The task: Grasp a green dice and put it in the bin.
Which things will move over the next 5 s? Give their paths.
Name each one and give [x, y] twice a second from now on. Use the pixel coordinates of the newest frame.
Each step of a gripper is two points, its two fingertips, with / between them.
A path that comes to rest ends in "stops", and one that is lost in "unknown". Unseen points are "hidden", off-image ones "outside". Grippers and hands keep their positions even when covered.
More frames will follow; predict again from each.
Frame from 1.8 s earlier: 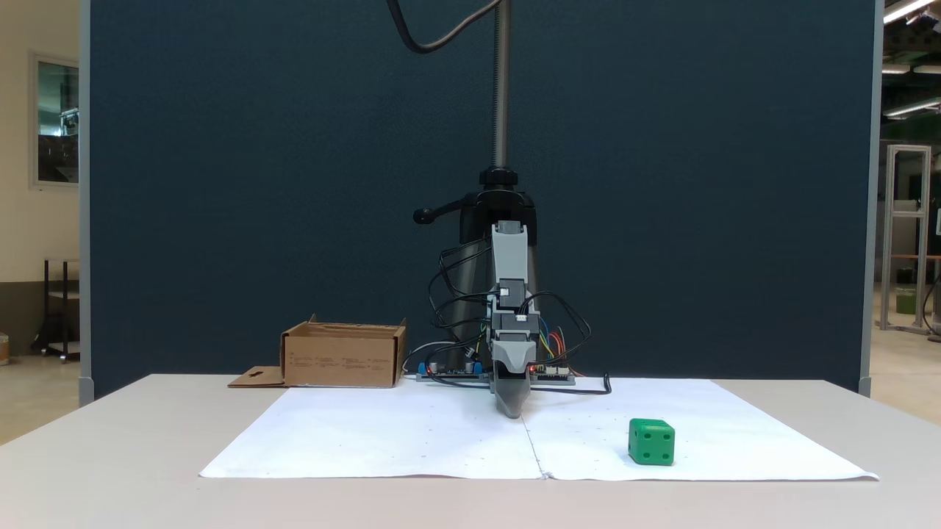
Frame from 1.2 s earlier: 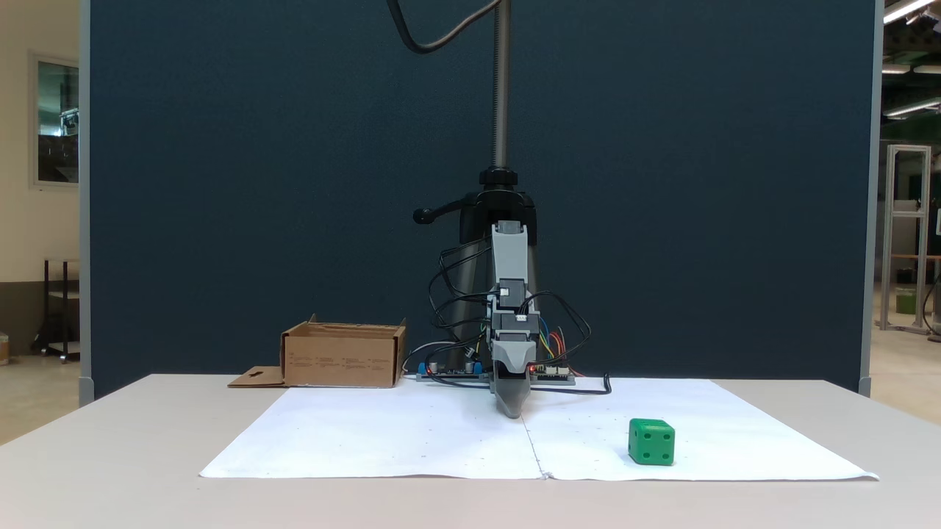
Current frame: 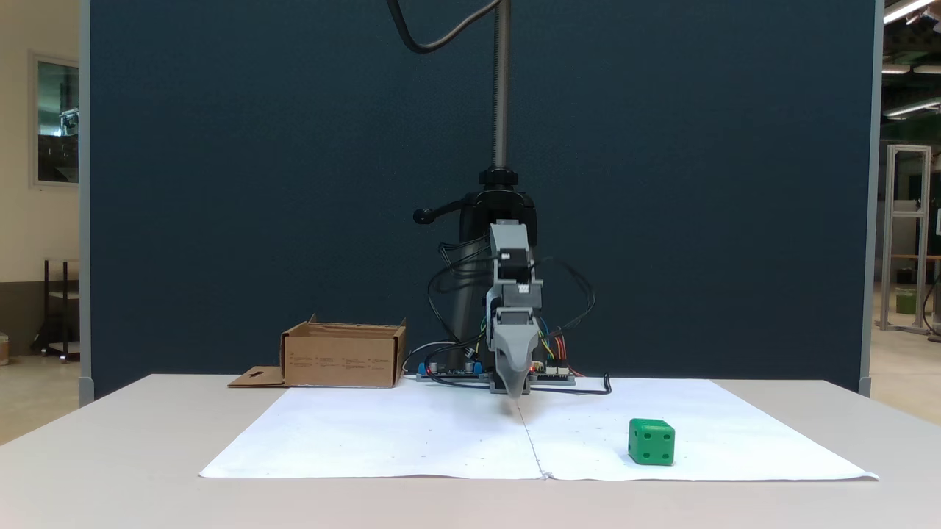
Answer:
green dice: [651, 442] [651, 442] [651, 442] [651, 442] [651, 442] [651, 442] [651, 442] [651, 442] [651, 441] [570, 373] [396, 244]
gripper: [529, 325]/[528, 361] [578, 340]/[559, 359] [658, 292]/[617, 316] [716, 340]/[666, 361] [739, 362]/[686, 383] [753, 384]/[698, 404] [758, 417]/[701, 433] [756, 432]/[702, 448] [737, 453]/[706, 461] [611, 354]/[589, 371] [351, 182]/[355, 208]

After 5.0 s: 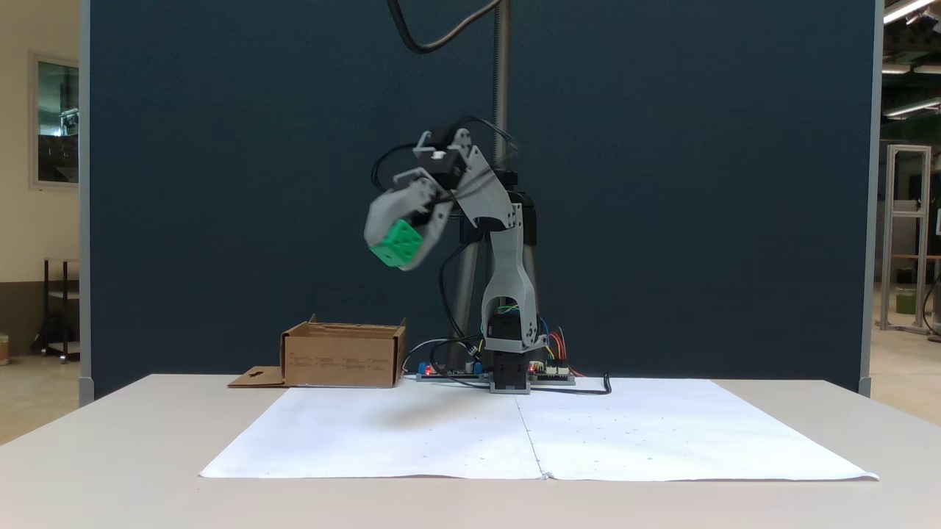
green dice: [396, 244] [359, 267] [344, 285] [352, 314] hidden hidden hidden hidden hidden hidden hidden
gripper: [351, 182]/[355, 208] [265, 235]/[281, 253] [284, 248]/[296, 262] [307, 293]/[317, 304] [296, 283]/[311, 304] [261, 166]/[275, 205] [383, 166]/[401, 215] [508, 307]/[516, 346] [510, 319]/[517, 361] [510, 268]/[517, 313] [510, 233]/[517, 275]

